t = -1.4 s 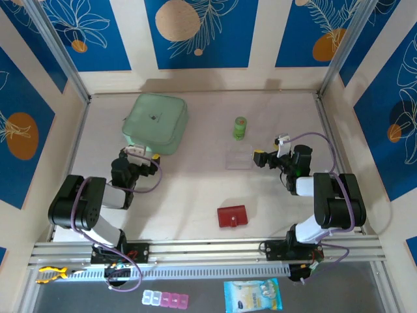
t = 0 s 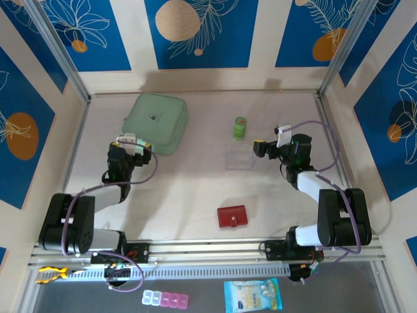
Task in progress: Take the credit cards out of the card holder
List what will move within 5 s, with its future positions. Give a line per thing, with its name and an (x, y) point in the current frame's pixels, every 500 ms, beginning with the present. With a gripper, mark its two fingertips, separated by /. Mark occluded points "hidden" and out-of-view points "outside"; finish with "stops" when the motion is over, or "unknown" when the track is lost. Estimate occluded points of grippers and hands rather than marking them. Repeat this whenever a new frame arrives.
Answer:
clear plastic tray: (239, 158) (239, 158) (239, 158) (239, 158) (237, 157) (236, 157) (224, 158) (211, 160) stops
robot's left gripper: (121, 143)/(145, 145) (125, 136)/(147, 134) (133, 144)/(154, 142) (131, 146)/(153, 146) (128, 146)/(150, 146) stops
robot's right gripper: (257, 141)/(277, 136) (257, 140)/(271, 141) (250, 152)/(257, 153) (252, 157)/(257, 158) (249, 156)/(254, 157) (247, 157)/(251, 157) (240, 156)/(242, 156) (220, 160)/(221, 160) (221, 160)/(226, 160) (224, 172)/(237, 180) (231, 196)/(241, 219)

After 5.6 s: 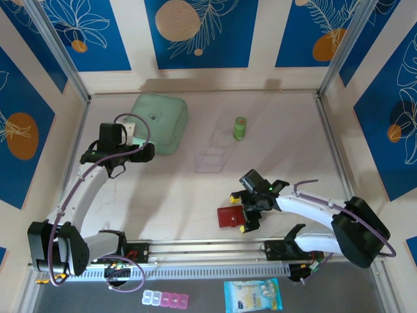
red card holder: (233, 217) (232, 218) (218, 198) (204, 194) (206, 197) stops
robot's left gripper: (127, 149)/(150, 150) (127, 149)/(150, 150) (127, 150)/(150, 150) (127, 150)/(150, 150) (129, 150)/(152, 150) (166, 169)/(182, 166) (195, 192)/(201, 189) (200, 199)/(200, 199) stops
robot's right gripper: (234, 204)/(242, 226) (234, 208)/(241, 225) (217, 190)/(228, 200) (200, 188)/(213, 188) (198, 193)/(216, 191) (205, 186)/(217, 186) (211, 191)/(219, 192) (206, 196)/(214, 196) stops

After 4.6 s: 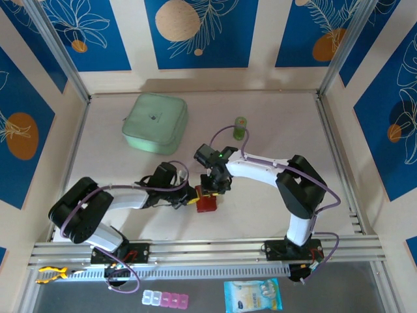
robot's left gripper: (198, 197)/(198, 197) (198, 198)/(198, 198) (198, 198)/(198, 198) (198, 198)/(198, 198) (197, 200)/(197, 200) (194, 202)/(194, 202) (196, 197)/(196, 197) (196, 196)/(196, 196) (195, 194)/(196, 193) (185, 185)/(187, 183) (183, 182)/(185, 181)
robot's right gripper: (207, 193)/(215, 193) (206, 196)/(214, 195) (209, 196)/(213, 195) (211, 195)/(211, 195) (220, 196)/(220, 196) (225, 196)/(229, 196) (220, 196)/(225, 197) (217, 197)/(220, 198) (218, 198)/(219, 198) (225, 191)/(226, 191) (214, 185)/(215, 185)

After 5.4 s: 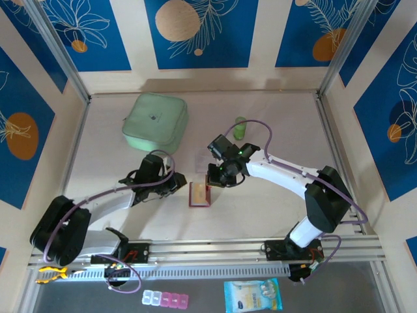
red card holder: (201, 194) (206, 194) (210, 194) (211, 194) (211, 194) (211, 194) (211, 194) (210, 194) (209, 195) stops
robot's left gripper: (184, 183)/(186, 182) (189, 189)/(190, 189) (191, 193)/(191, 193) (191, 193)/(191, 193) (190, 192)/(190, 192) stops
robot's right gripper: (212, 184)/(213, 184) (229, 188)/(229, 188) (234, 192)/(235, 192) (234, 192)/(236, 192) (234, 188)/(242, 187) (216, 180)/(228, 178) (221, 193)/(240, 191) (218, 193)/(241, 192) (218, 195)/(240, 193) (216, 197)/(238, 196) (214, 191)/(235, 191)

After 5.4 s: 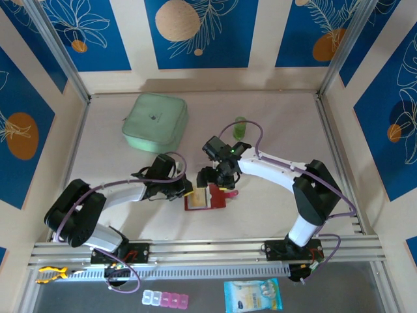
robot's right gripper: (203, 187)/(221, 187) (200, 192)/(209, 193) (200, 194)/(207, 195) (201, 195)/(206, 195) (202, 195)/(207, 196) (206, 196)/(211, 197) (205, 195)/(210, 196) (204, 195)/(208, 196) (203, 195)/(207, 196) (206, 195)/(210, 196) (208, 192)/(212, 193)

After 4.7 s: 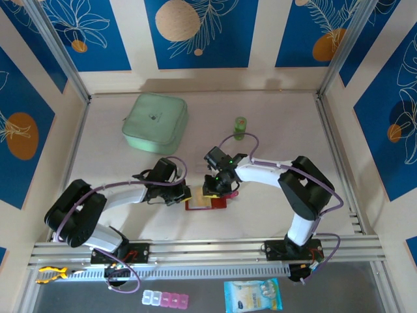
gold credit card: (203, 196) (204, 196) (204, 196) (204, 196) (204, 196) (207, 195) (212, 194) (213, 194) (214, 194) (211, 182) (206, 162)
robot's right gripper: (207, 194)/(211, 195) (209, 194)/(214, 195) (211, 194)/(215, 195) (209, 193)/(213, 195) (206, 194)/(209, 195) (210, 193)/(210, 193) (216, 193)/(217, 193) (214, 194)/(216, 195) (215, 197)/(216, 197) (217, 183)/(217, 183) (213, 162)/(213, 162)

